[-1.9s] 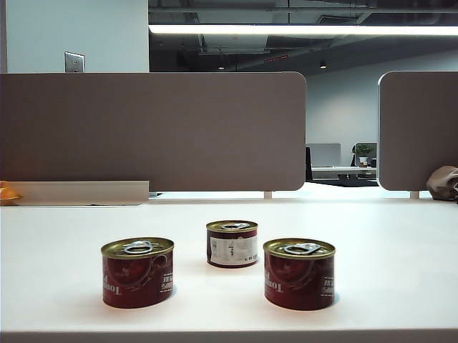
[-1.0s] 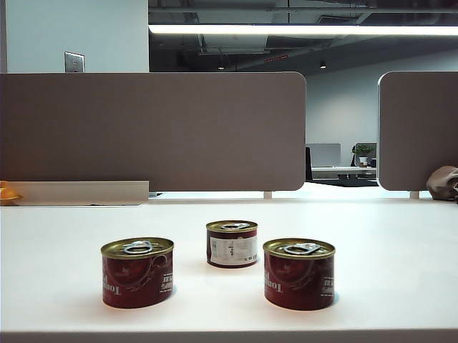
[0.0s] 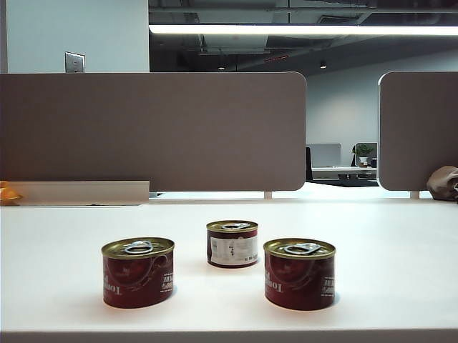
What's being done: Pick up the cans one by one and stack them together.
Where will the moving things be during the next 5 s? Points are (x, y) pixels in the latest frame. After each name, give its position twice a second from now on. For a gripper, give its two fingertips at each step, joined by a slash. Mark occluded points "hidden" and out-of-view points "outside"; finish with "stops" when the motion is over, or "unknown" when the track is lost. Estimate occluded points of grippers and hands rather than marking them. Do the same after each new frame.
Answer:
red tomato paste can: (299, 274) (299, 274) (299, 274) (299, 274) (299, 274) (299, 274) (301, 273) (297, 268) (266, 215) (244, 191) (236, 203)
robot's left gripper: outside outside outside (17, 84)/(27, 71) outside outside outside outside outside stops
robot's right gripper: outside outside outside (346, 60)/(359, 79) (279, 177)/(312, 180) (267, 232)/(311, 231) (269, 272)/(312, 259) (287, 301)/(321, 285) (249, 227)/(279, 222) (221, 195)/(251, 194) (218, 217)/(249, 214)

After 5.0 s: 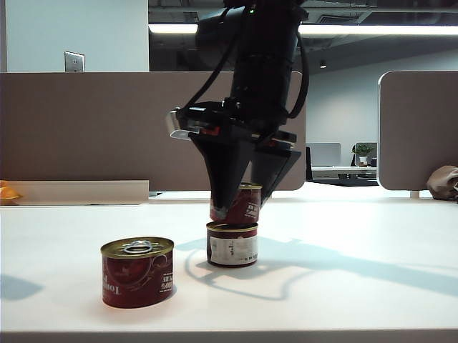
red tomato paste can: (137, 272) (137, 272) (137, 272) (137, 272) (137, 272) (137, 272) (137, 272) (138, 272) (144, 249) (156, 194) (189, 164)
robot's left gripper: outside outside outside (0, 90)/(4, 85) (91, 159)/(121, 143) (111, 203)/(152, 193) (117, 241)/(156, 238) (126, 273)/(167, 279) (145, 268)/(173, 272) (151, 202)/(179, 206) (193, 125)/(222, 121)
robot's right gripper: (218, 217)/(249, 215) (214, 223)/(246, 221) (200, 213)/(250, 212) (232, 120)/(248, 125) outside outside outside outside outside stops

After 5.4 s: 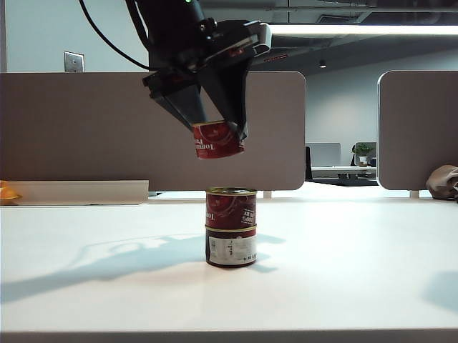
red tomato paste can: (218, 139) (224, 159) (230, 173) stops
robot's left gripper: (214, 142)/(243, 138) (222, 168)/(253, 163) (226, 178)/(256, 174) (227, 180)/(261, 176) (232, 139)/(257, 132) (244, 48)/(247, 47) outside outside (197, 2)/(199, 1) (189, 7)/(192, 7) (191, 6)/(194, 6)

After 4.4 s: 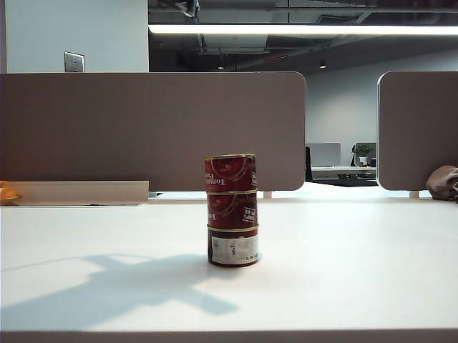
robot's left gripper: (190, 7)/(192, 6) (191, 6)/(194, 6) (191, 6)/(193, 6) outside outside outside outside outside outside outside outside

